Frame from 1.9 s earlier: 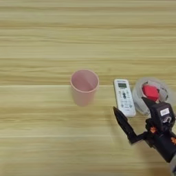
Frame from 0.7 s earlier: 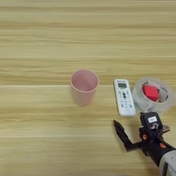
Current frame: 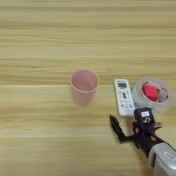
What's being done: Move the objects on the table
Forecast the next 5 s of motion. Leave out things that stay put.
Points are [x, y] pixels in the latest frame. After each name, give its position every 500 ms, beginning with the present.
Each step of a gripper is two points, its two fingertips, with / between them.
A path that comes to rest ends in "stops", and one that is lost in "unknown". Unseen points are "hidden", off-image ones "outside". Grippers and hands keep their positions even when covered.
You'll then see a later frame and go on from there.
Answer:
white remote control: [125, 98] [125, 98] [121, 98] [117, 98] [112, 99] [107, 101] stops
clear tape roll: [153, 96] [154, 95] [154, 94] [155, 93] stops
black robot gripper: [110, 115]/[136, 109] [109, 110]/[134, 105] [109, 107]/[130, 103] [108, 104]/[126, 100] [103, 103]/[120, 100] [96, 105]/[114, 101] [94, 106]/[115, 101] [98, 101]/[122, 96] [105, 88]/[133, 85] [148, 77]/[168, 78] outside

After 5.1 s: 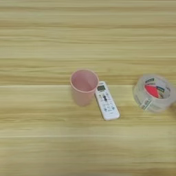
black robot gripper: outside outside outside [175, 106]/[175, 109] [174, 104]/[175, 107] [173, 102]/[175, 105] [174, 102]/[175, 105] [174, 102]/[175, 104] outside outside outside

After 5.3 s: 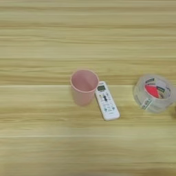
purple rectangular block: hidden hidden hidden hidden [152, 92] [118, 107] [96, 121] [93, 122] [89, 124] [88, 125] [88, 125]
black robot gripper: outside outside outside outside [143, 89]/[154, 86] [109, 105]/[119, 100] [88, 120]/[97, 113] [84, 121]/[94, 115] [81, 122]/[90, 116] [80, 122]/[89, 116] [78, 125]/[93, 114]

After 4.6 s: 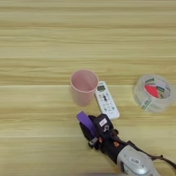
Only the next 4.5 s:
clear tape roll: [155, 93] [155, 93] [155, 93] [155, 93] [155, 93] [155, 93] [155, 93] [155, 93] [157, 93] [159, 93]
black robot gripper: [80, 122]/[89, 115] [78, 126]/[94, 114] [74, 131]/[96, 114] [75, 123]/[99, 105] [93, 109]/[119, 94] [123, 97]/[145, 89] [153, 85]/[171, 84] [163, 83]/[175, 84] [167, 84]/[175, 86] [169, 85]/[175, 86]

